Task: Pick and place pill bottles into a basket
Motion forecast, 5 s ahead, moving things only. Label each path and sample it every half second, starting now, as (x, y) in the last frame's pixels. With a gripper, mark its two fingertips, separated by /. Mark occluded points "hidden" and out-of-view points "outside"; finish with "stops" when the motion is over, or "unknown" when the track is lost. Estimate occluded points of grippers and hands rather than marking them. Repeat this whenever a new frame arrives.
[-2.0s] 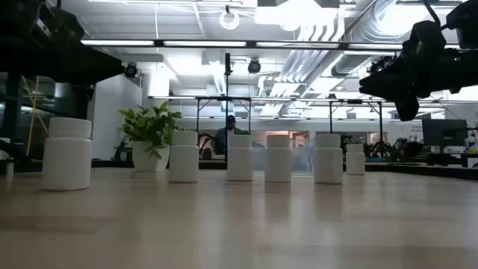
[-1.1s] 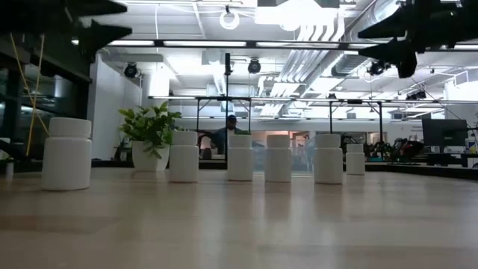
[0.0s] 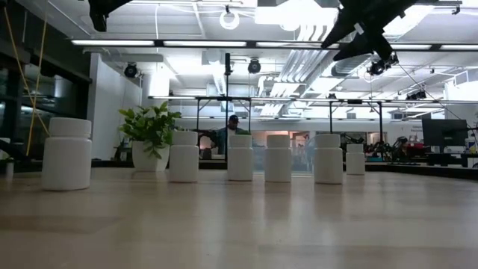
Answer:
robot's right gripper: (321, 49)/(332, 61) (319, 69)/(339, 79) (330, 90)/(351, 95) (339, 111)/(361, 114) (341, 125)/(364, 128) (342, 139)/(366, 143) (343, 146)/(367, 151) (342, 153)/(365, 159) (340, 152)/(362, 157) (341, 158)/(362, 161) (339, 172)/(360, 174)

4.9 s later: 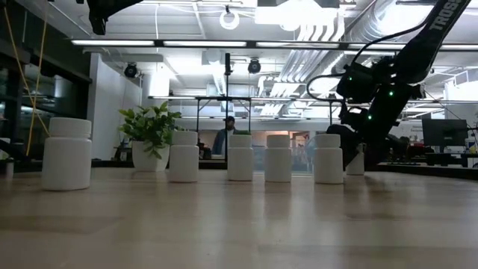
white pill bottle: (356, 159) (356, 159) (356, 159) (356, 159) (355, 159) (354, 159) (353, 159) (353, 159) (353, 151) (354, 142) (352, 126)
robot's right gripper: (339, 171)/(359, 173) (340, 172)/(361, 172) (340, 171)/(360, 172) (340, 171)/(360, 172) (341, 171)/(359, 172) (344, 172)/(356, 172) (344, 172)/(356, 172) (343, 172)/(355, 173) (341, 163)/(353, 165) (343, 151)/(354, 154) (339, 135)/(350, 139)

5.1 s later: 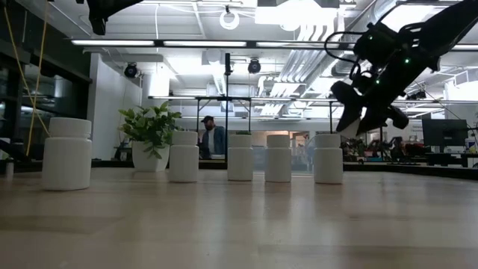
white pill bottle: (351, 123) (347, 96) (344, 51) (346, 25) (346, 1) hidden hidden hidden hidden hidden hidden
robot's right gripper: (338, 131)/(349, 135) (334, 103)/(343, 108) (330, 60)/(339, 64) (331, 34)/(339, 39) (334, 0)/(343, 7) outside outside outside outside outside outside

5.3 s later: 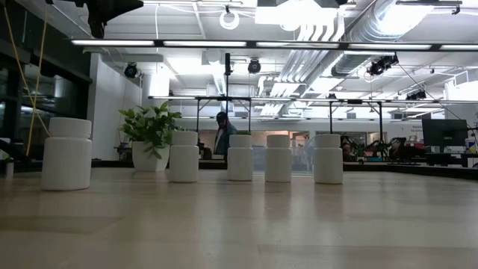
white pill bottle: hidden (300, 33) (292, 57) (278, 85) (268, 94) (275, 108) (288, 114) (294, 113) (279, 112) (269, 123) (266, 129)
robot's right gripper: outside (299, 29)/(301, 38) (288, 73)/(291, 78) (272, 98)/(275, 102) (262, 105)/(266, 109) (267, 121)/(272, 123) (289, 120)/(294, 122) (286, 125)/(293, 127) (263, 127)/(270, 130) (254, 131)/(261, 135) (257, 140)/(266, 142)

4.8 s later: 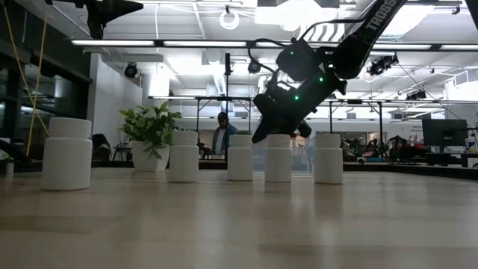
white pill bottle: (267, 130) (265, 128) (264, 129) (265, 136) (265, 145) (266, 152) (266, 156) stops
robot's right gripper: (254, 141)/(262, 143) (258, 140)/(268, 143) (248, 131)/(257, 134) (253, 141)/(262, 143) (254, 156)/(262, 157) (254, 159)/(263, 161) (259, 163)/(267, 165) (258, 163)/(269, 165) (257, 162)/(268, 164) (256, 152)/(267, 154) (255, 133)/(266, 137)

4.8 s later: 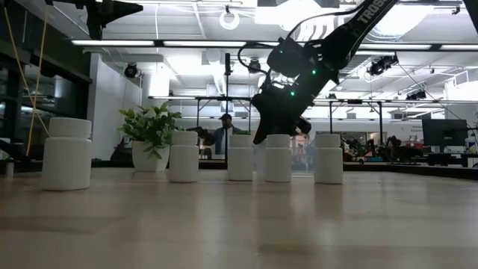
robot's right gripper: (255, 142)/(266, 145) (258, 101)/(268, 106) (262, 51)/(271, 59) (274, 12)/(282, 23) outside outside outside outside outside outside outside/(324, 10)

